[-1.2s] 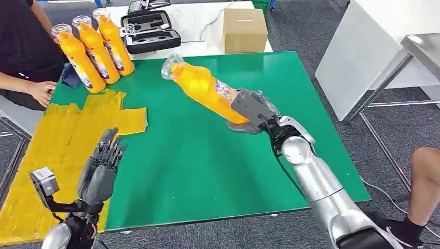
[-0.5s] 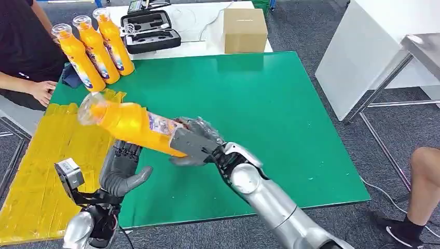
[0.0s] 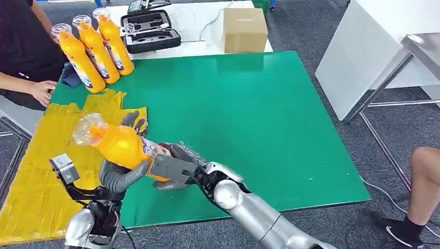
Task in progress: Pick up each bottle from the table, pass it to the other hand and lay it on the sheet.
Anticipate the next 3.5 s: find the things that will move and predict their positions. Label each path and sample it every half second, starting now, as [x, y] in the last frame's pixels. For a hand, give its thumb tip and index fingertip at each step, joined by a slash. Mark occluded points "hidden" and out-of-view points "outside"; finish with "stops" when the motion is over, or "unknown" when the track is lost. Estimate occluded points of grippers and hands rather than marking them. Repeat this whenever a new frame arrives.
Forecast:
orange drink bottle: [126, 148] [124, 155] [124, 156] [125, 156] [104, 158] [95, 161] [100, 162] [103, 166]
left robot hand: [146, 164]/[136, 112] [144, 166]/[135, 118] [144, 168]/[135, 132] [146, 167]/[125, 139] [125, 167]/[116, 137] [112, 169]/[119, 139] [114, 171]/[124, 142] [116, 175]/[126, 144]
right robot hand: [155, 184]/[162, 145] [153, 191]/[158, 151] [154, 193]/[159, 153] [178, 174]/[182, 138] [216, 147]/[216, 114] [231, 136]/[228, 105] stops

